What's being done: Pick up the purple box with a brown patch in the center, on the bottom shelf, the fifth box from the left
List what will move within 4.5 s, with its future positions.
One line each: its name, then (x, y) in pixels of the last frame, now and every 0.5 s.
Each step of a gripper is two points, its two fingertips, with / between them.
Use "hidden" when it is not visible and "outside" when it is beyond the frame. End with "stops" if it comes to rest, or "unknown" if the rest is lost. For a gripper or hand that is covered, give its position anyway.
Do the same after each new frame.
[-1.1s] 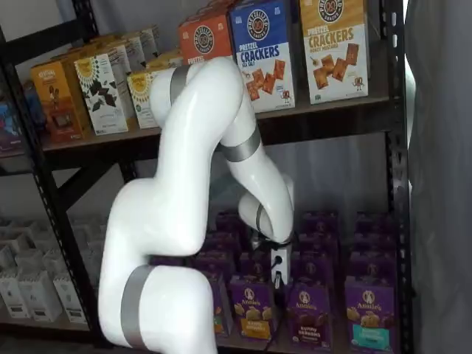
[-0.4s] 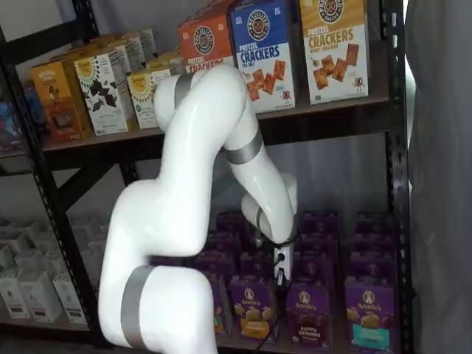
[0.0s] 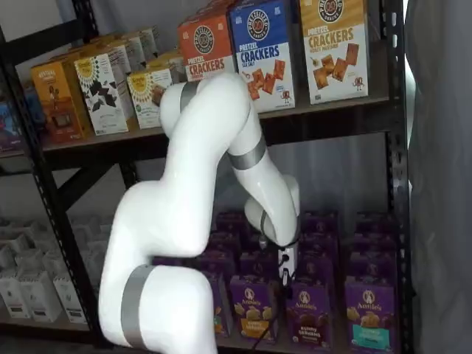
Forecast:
gripper: (287, 296)/(291, 269) (292, 299)/(295, 273) (295, 304)/(298, 280) (295, 308)/(298, 282) (296, 306)/(298, 286) (295, 307)/(297, 287) (295, 307)/(296, 292) (295, 306)/(297, 293) stops

